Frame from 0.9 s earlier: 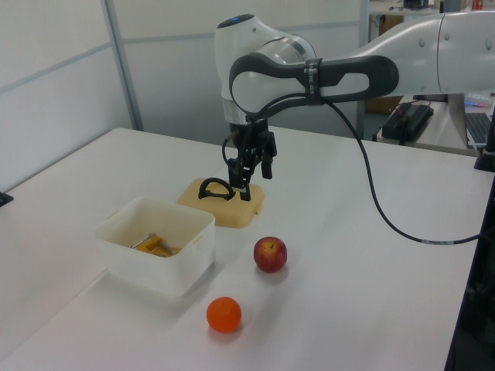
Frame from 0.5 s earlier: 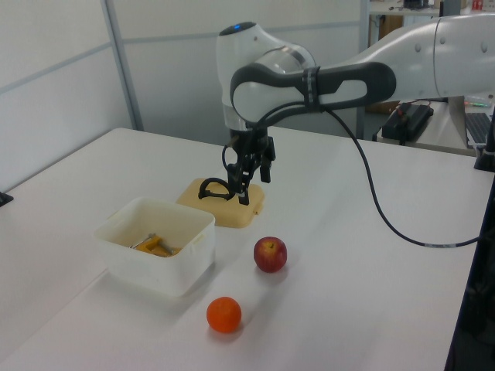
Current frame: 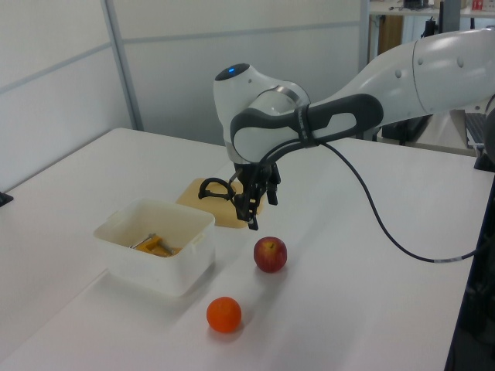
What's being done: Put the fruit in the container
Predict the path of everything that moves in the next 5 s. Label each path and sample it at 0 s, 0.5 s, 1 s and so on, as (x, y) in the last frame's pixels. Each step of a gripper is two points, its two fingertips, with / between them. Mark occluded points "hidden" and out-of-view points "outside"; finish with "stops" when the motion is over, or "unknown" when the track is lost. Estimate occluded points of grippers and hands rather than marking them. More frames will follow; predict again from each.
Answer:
red apple: (270, 254) (270, 254) (270, 254) (269, 254) (249, 216) (208, 210) (189, 242) (188, 243) (188, 243) (186, 246) (186, 247)
gripper: (273, 205)/(255, 228) (278, 225)/(262, 250) (278, 233)/(263, 259) (277, 244)/(262, 269) (258, 209)/(237, 229) (220, 196)/(190, 206) (200, 203)/(165, 212) (222, 204)/(192, 221) (227, 255)/(200, 279) (234, 281)/(209, 310) (238, 299)/(215, 331)

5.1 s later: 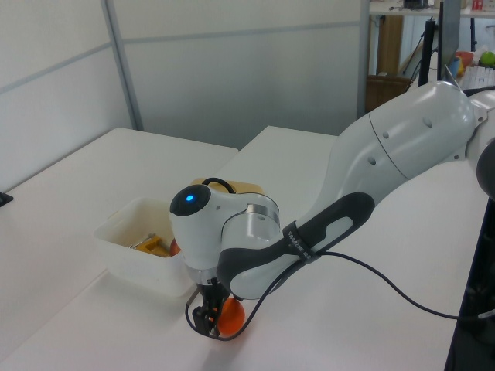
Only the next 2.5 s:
orange: (227, 316) (213, 296) (190, 235) hidden hidden hidden
gripper: (237, 300)/(215, 332) (227, 287)/(207, 311) (204, 216)/(177, 227) (199, 221)/(164, 231) (227, 197)/(197, 212) (275, 172)/(256, 193)

